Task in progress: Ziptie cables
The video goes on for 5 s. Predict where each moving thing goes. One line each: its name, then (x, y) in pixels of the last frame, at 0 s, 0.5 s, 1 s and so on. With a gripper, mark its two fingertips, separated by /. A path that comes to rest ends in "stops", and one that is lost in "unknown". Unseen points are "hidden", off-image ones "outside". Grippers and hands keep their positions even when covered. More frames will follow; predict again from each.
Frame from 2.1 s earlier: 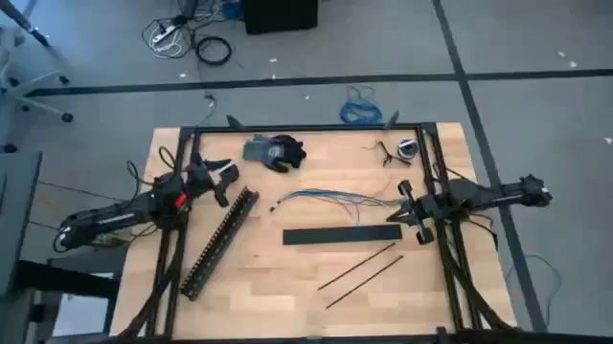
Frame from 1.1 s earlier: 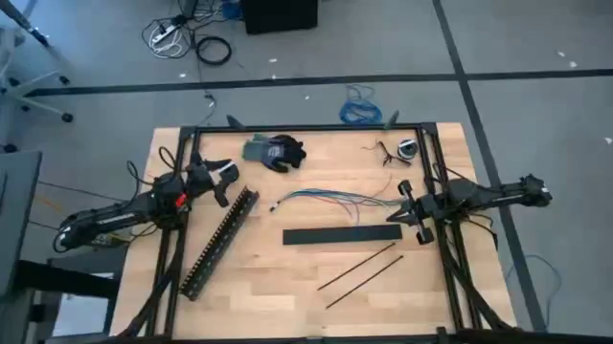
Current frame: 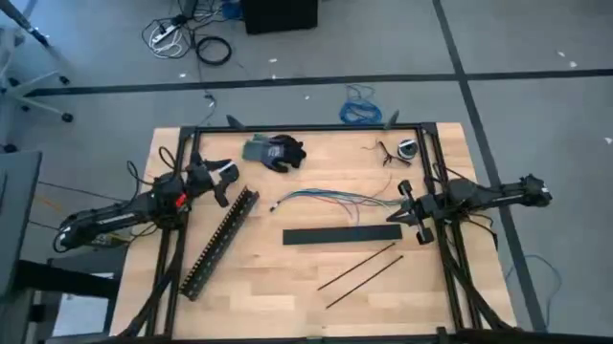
left gripper: (233, 160)/(233, 161) (231, 157)/(231, 159) (230, 155)/(230, 157) (231, 149)/(233, 154) (233, 142)/(238, 150) (241, 144)/(248, 156) (280, 185)/(281, 197) (318, 226)/(314, 239) (332, 244)/(325, 257) (334, 239)/(328, 253) (348, 240)/(343, 254)
right gripper: (386, 221)/(386, 219) (391, 214)/(391, 212) (396, 207)/(396, 205) (393, 193)/(393, 190) (387, 176)/(388, 174) (382, 167)/(383, 165) (379, 188)/(380, 185) (376, 208)/(377, 205) (376, 234)/(376, 231) (369, 249)/(369, 247) (371, 232)/(371, 230)

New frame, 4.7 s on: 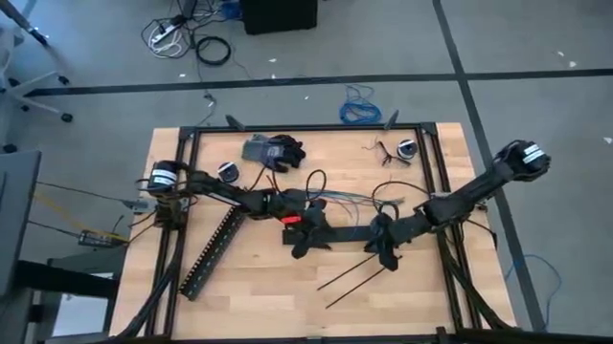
black zip tie: (356, 267) (356, 267) (356, 267) (356, 267) (356, 267) (356, 267) (357, 266) (360, 261) (361, 254) (350, 235) (318, 207)
left gripper: (337, 235)/(331, 249) (355, 244)/(351, 257) (369, 250)/(367, 264) (369, 250)/(369, 263) (372, 249)/(371, 262) (370, 252)/(370, 265) (369, 255)/(370, 267) (370, 259)/(370, 262) (370, 253)/(370, 255) (359, 235)/(359, 237) (323, 207)/(323, 209)
right gripper: (364, 250)/(364, 248) (376, 219)/(376, 217) (385, 194)/(385, 192) (385, 193)/(385, 191) (385, 193)/(385, 191) (385, 193)/(385, 191) (385, 193)/(385, 191) (385, 193)/(385, 191) (383, 189)/(383, 187) (385, 174)/(385, 172) (383, 176)/(384, 171)

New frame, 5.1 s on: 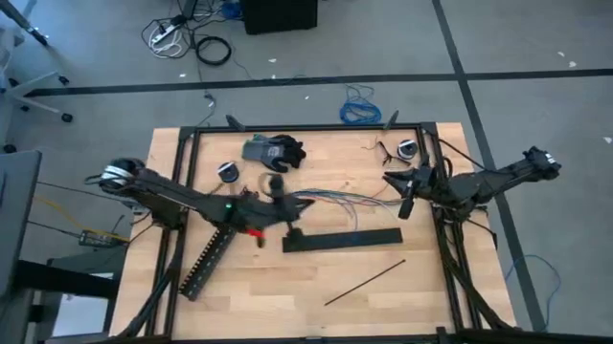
black zip tie: (310, 201) (302, 198) (294, 196) (294, 194) (299, 194) (303, 193) (305, 196) (307, 202) (306, 213) stops
left gripper: (315, 201)/(315, 203) (306, 198)/(306, 200) (296, 195)/(296, 197) (296, 193)/(296, 195) (301, 192)/(301, 194) (305, 191)/(305, 193) (307, 193)/(307, 195) (307, 193)/(308, 199) (301, 190)/(303, 201) (307, 190)/(309, 201) (312, 191)/(313, 202)
right gripper: (382, 178)/(384, 172) (346, 188)/(347, 181) (310, 198)/(310, 190) (295, 202)/(295, 193) (294, 203)/(295, 192) (294, 203)/(295, 193) (293, 205)/(294, 200) (294, 212)/(294, 210) (300, 222)/(300, 220) stops

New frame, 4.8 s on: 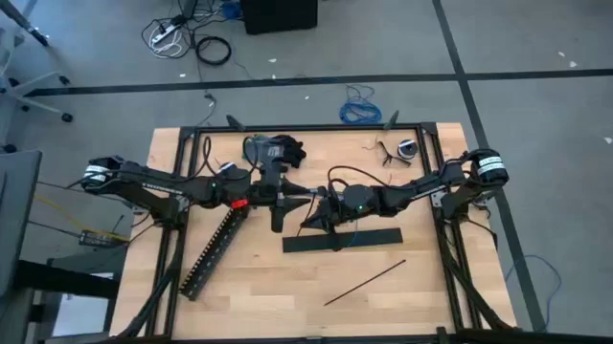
black zip tie: (306, 214) (306, 214) (306, 214) (306, 213) (302, 205) (293, 194) (284, 184) (293, 186) (300, 192) (303, 193) (305, 193)
left gripper: (311, 190)/(312, 201) (314, 193)/(313, 205) (316, 195)/(314, 206) (316, 194)/(315, 200) (313, 191)/(313, 193) (302, 179)/(302, 181) (288, 164)/(288, 166) (293, 160)/(293, 161) (302, 161)/(302, 163) (305, 161)/(305, 163) (307, 161)/(307, 162)
right gripper: (300, 226)/(300, 224) (300, 226)/(300, 224) (300, 226)/(300, 225) (300, 226)/(300, 223) (299, 219)/(299, 209) (300, 218)/(299, 205) (304, 224)/(302, 215) (307, 227)/(305, 224) stops

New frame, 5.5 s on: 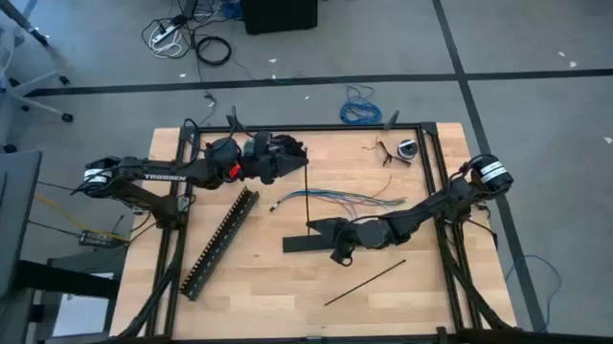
black zip tie: (307, 193) (308, 193) (309, 196) (306, 203) (291, 203) (272, 204) (271, 201) (266, 204) (265, 204) (266, 205) (273, 202)
left gripper: (308, 161)/(308, 162) (309, 161)/(309, 163) (311, 165)/(311, 166) (309, 179)/(309, 181) (294, 187)/(294, 189) (270, 189)/(270, 190) (261, 190)/(261, 192) (259, 195)/(259, 197) (259, 195)/(259, 197) (259, 198)/(259, 200) (264, 190)/(264, 192)
right gripper: (306, 226)/(306, 223) (306, 226)/(306, 224) (306, 222)/(306, 221) (300, 221)/(300, 219) (284, 219)/(284, 217) (269, 224)/(269, 222) (271, 217)/(271, 215) (263, 223)/(263, 221) (263, 222)/(263, 220) (266, 221)/(266, 219) (273, 217)/(273, 215)

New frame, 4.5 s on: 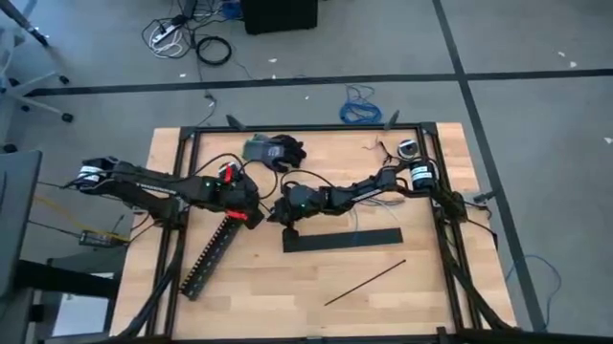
black zip tie: (266, 205) (273, 202) (280, 198) (297, 197) (329, 199) (340, 201) (342, 204) (345, 207) (342, 209) (322, 206) (330, 204)
bundle of coloured wires: (337, 199) (337, 198) (337, 197) (337, 196) (337, 195) (337, 194) (340, 191) (343, 187) (345, 185) (343, 188) (338, 198)
left gripper: (259, 198)/(259, 200) (264, 190)/(264, 192) (269, 183)/(269, 185) (274, 180)/(274, 182) (281, 183)/(281, 184) (285, 180)/(285, 182) (295, 177)/(295, 178) (304, 173)/(304, 175) (311, 172)/(311, 174) (308, 177)/(308, 179) (296, 192)/(296, 194)
right gripper: (266, 221)/(266, 219) (273, 217)/(273, 215) (279, 213)/(279, 211) (295, 209)/(295, 207) (327, 204)/(327, 202) (334, 201)/(334, 199) (339, 203)/(339, 201) (343, 206)/(343, 204) (341, 210)/(341, 208) (317, 219)/(317, 217) (320, 223)/(320, 221)

